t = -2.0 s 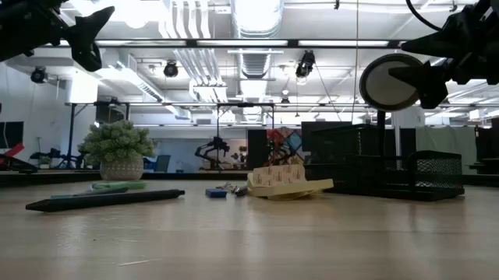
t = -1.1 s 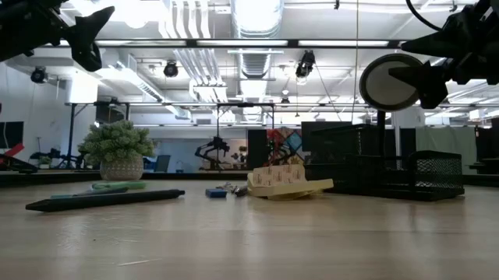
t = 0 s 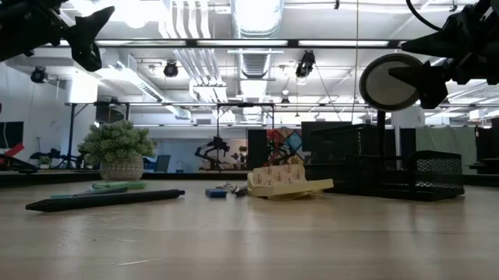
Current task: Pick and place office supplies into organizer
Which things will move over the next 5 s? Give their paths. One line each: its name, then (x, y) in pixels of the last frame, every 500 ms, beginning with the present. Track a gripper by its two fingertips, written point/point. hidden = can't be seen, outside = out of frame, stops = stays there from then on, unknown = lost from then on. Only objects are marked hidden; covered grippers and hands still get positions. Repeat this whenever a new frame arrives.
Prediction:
robot's left gripper: (119, 15)/outside (119, 15)/outside (119, 15)/outside outside outside outside outside (184, 0)/outside (195, 22)/(196, 1) (195, 20)/outside (196, 15)/outside
robot's right gripper: (399, 52)/(388, 74) (398, 47)/(388, 70) (398, 29)/(388, 58) outside/(399, 6) outside outside outside outside/(361, 17) outside/(389, 21) outside outside

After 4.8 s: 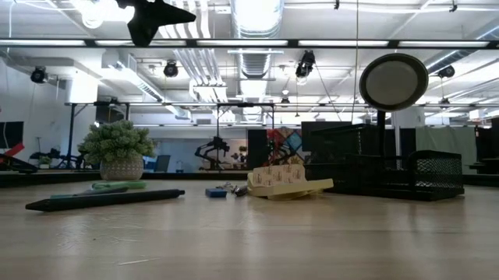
robot's left gripper: (196, 15)/outside (196, 13)/outside (189, 40)/(191, 23) (207, 89)/(205, 81) (243, 115)/(237, 112) (250, 136)/(248, 139) (261, 67)/(261, 66) (261, 95)/(263, 90) (268, 151)/(270, 149) (265, 187)/(268, 187) (255, 198)/(258, 197)
robot's right gripper: outside outside (304, 27)/(313, 34) (340, 48)/(342, 49) (361, 60)/(363, 61) (403, 39)/(423, 45) outside/(432, 7) (448, 31)/(476, 43) (479, 67)/outside (452, 50)/(477, 65) (393, 79)/(423, 103)

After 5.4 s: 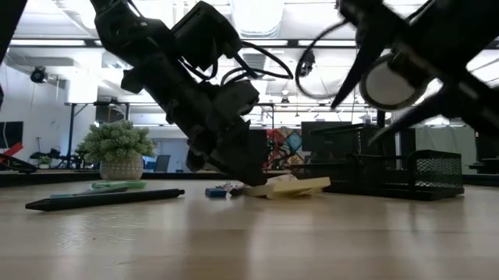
yellow sticky note pad: (286, 187) (299, 191) (313, 193) (326, 195) (326, 195) (327, 179) (351, 119) (396, 119) (419, 134) (409, 166) (405, 171)
robot's left gripper: (253, 202)/(255, 201) (263, 196)/(266, 194) (269, 188)/(272, 184) (294, 196)/(297, 191) (295, 194)/(298, 190) (299, 171)/(302, 166) (273, 85)/(275, 81) (242, 122)/(244, 119) (232, 134)/(233, 134) (230, 148)/(231, 148) (228, 152)/(228, 152)
robot's right gripper: (334, 114)/(368, 145) (320, 140)/(357, 168) (343, 171)/(386, 198) (337, 186)/(379, 210) (344, 194)/(363, 205) (340, 181)/(344, 183) (354, 66)/(356, 66) (391, 88)/(391, 87) (407, 119)/(406, 117) (402, 152)/(402, 150) (392, 174)/(393, 170)

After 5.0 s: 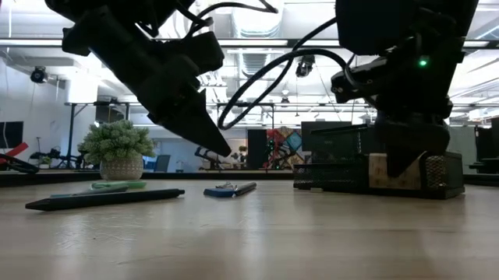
robot's left gripper: (228, 152)/(228, 152) (229, 137)/(229, 136) (240, 111)/(241, 108) (242, 81)/(244, 77) (233, 97)/(235, 92) (195, 139)/(198, 136) (192, 138)/(196, 136) (192, 138)/(195, 136) (192, 138)/(195, 137) (207, 121)/(209, 119) (214, 58)/(216, 53)
robot's right gripper: (392, 174)/(393, 170) (396, 181)/(404, 171) (407, 146)/(423, 134) (430, 100)/(444, 97) (424, 135)/(423, 133) (372, 134)/(372, 134) (392, 179)/(392, 179) (392, 204)/(392, 204) (370, 181)/(370, 181) (304, 99)/(304, 99) (284, 86)/(284, 86)

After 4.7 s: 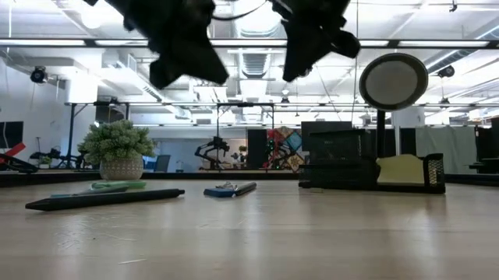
yellow sticky note pad: (405, 170) (405, 170) (405, 170) (405, 170) (405, 170) (407, 170) (414, 170) (418, 170) (408, 170) stops
small binder clip: (317, 190) (317, 190) (317, 190) (317, 190) (317, 190) (316, 190) (316, 193) (319, 196) (324, 198) stops
robot's left gripper: (225, 79)/(228, 75) (210, 55)/(211, 50) (209, 47)/(210, 42) (205, 56)/(206, 51) (204, 57)/(206, 52) (198, 70)/(200, 66) (203, 66)/(204, 61) (201, 70)/(202, 65) (203, 68)/(204, 63) (197, 104)/(197, 101) (179, 144)/(178, 142)
robot's right gripper: (287, 80)/(287, 80) (285, 87)/(285, 87) (317, 119)/(317, 119) (316, 122)/(316, 122) (326, 143)/(326, 143) (323, 149)/(323, 149) (322, 143)/(322, 143) (297, 125)/(297, 125) (311, 77)/(311, 77) (361, 72)/(380, 88) (346, 170)/(375, 178)

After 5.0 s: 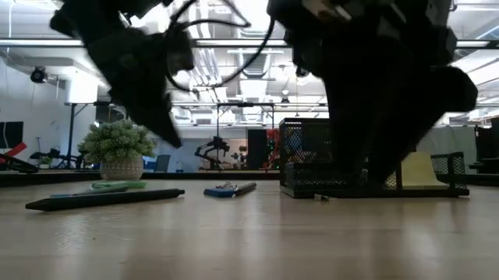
yellow sticky note pad: (408, 170) (403, 170) (398, 170) stops
small binder clip: (324, 198) (324, 198) (324, 198) (324, 198) (324, 198) (324, 198) (324, 198) (318, 154) hidden hidden hidden
robot's left gripper: (179, 144)/(178, 142) (150, 165)/(149, 164) (157, 160)/(156, 158) (167, 154)/(168, 153) (169, 154)/(170, 152) (167, 156)/(168, 155) (166, 159)/(167, 157) (166, 159)/(167, 157) (170, 155)/(170, 154) (167, 157)/(167, 156) (167, 151)/(167, 148)
robot's right gripper: (346, 170)/(375, 178) (309, 175)/(335, 179) (309, 180)/(328, 181) (337, 177)/(332, 176) (324, 198)/(316, 194) (332, 200)/(324, 198) (324, 200)/(319, 199) (318, 164)/(317, 164) (309, 130)/(316, 131) (304, 153)/(316, 153) (299, 83)/(316, 90)

